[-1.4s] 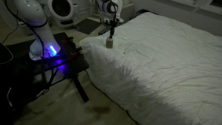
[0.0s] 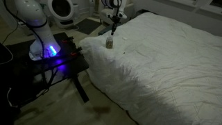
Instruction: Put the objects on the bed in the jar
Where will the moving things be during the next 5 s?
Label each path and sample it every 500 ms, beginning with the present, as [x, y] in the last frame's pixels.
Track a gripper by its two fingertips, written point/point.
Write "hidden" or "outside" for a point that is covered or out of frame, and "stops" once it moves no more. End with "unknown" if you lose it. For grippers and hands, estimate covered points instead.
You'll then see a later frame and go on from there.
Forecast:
small brown food piece: [124, 53] [124, 53] [124, 53] [124, 53] [124, 53] [124, 53] [124, 53] [124, 54] [123, 49] [123, 44] [121, 39]
gripper: [112, 35]/[112, 35] [120, 38]/[120, 38] [122, 44]/[122, 44] [124, 49]/[124, 48] [125, 50]/[125, 47] [125, 52]/[125, 49] [125, 53]/[125, 51] [124, 55]/[125, 53] [125, 54]/[125, 54] [125, 50]/[125, 50] [121, 38]/[121, 38]

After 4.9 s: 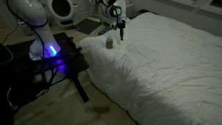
small brown food piece: [122, 40] [117, 33] [114, 33] [112, 34] [111, 36] [110, 37] [110, 39] [110, 41] hidden hidden hidden
gripper: [122, 40]/[122, 40] [118, 33]/[117, 33] [114, 33]/[114, 33] [112, 35]/[112, 35] [110, 36]/[110, 36] [110, 38]/[110, 38] [110, 39]/[110, 39] [110, 39]/[110, 39] [111, 36]/[111, 36] [114, 31]/[114, 31] [115, 27]/[115, 26]

